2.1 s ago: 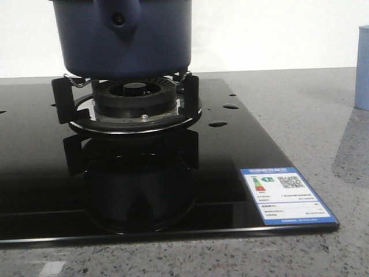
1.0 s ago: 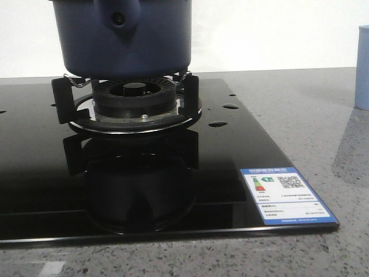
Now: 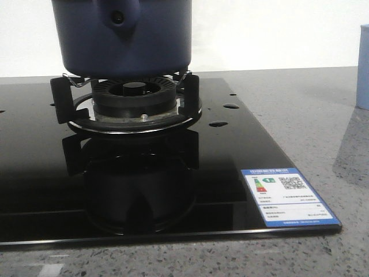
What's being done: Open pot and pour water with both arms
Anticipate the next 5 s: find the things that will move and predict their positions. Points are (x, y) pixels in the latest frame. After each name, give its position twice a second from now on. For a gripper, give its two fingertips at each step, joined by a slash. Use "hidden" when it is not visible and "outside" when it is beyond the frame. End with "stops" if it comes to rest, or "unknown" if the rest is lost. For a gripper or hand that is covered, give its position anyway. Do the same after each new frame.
light blue cup: (363, 69) (363, 69) (363, 69) (363, 69) (363, 69) (363, 69) (363, 69) (363, 69) (363, 69) (364, 66) (365, 54)
right gripper: outside outside outside outside outside outside outside outside outside (347, 72)/(363, 58) (351, 58)/(367, 51)

